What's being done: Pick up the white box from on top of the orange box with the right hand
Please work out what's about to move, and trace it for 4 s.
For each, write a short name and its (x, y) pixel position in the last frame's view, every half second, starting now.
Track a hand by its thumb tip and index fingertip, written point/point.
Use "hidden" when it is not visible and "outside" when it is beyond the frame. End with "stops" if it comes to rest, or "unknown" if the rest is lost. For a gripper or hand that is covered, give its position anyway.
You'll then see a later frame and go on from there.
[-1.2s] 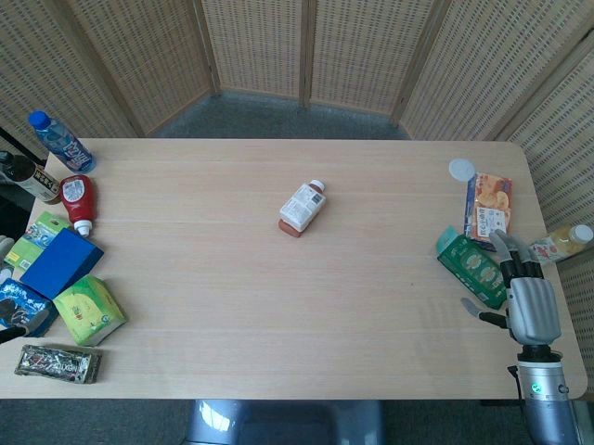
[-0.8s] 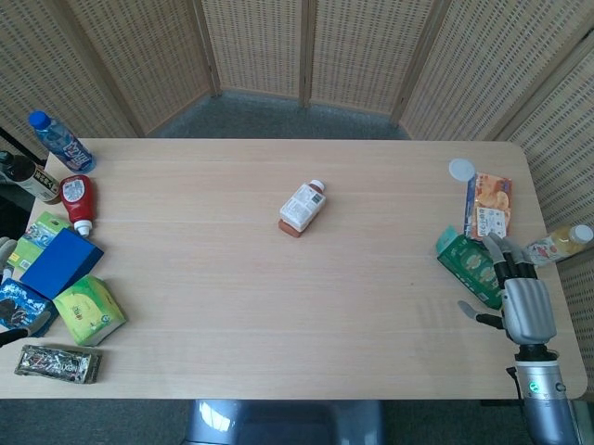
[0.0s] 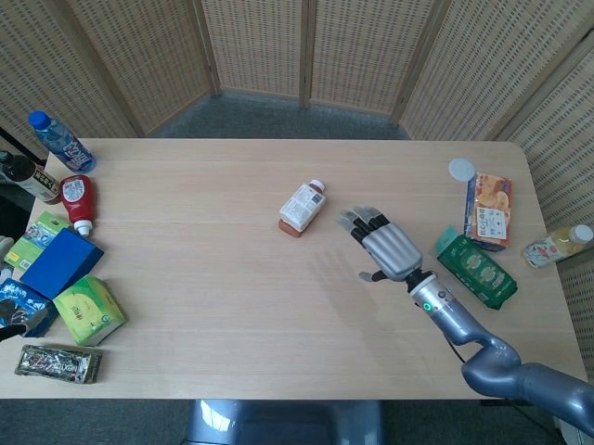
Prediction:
white box: (303, 206) (303, 206) (303, 206) (303, 206) (303, 206) (304, 210) (307, 218) (310, 213) (292, 192)
right robot hand: (360, 274)/(338, 219) (329, 260)/(306, 206) (312, 248)/(289, 195) (310, 245)/(287, 192) (311, 243)/(289, 193) (309, 242)/(291, 198) (309, 242)/(298, 209) (312, 237)/(305, 205) (298, 217)/(289, 180)

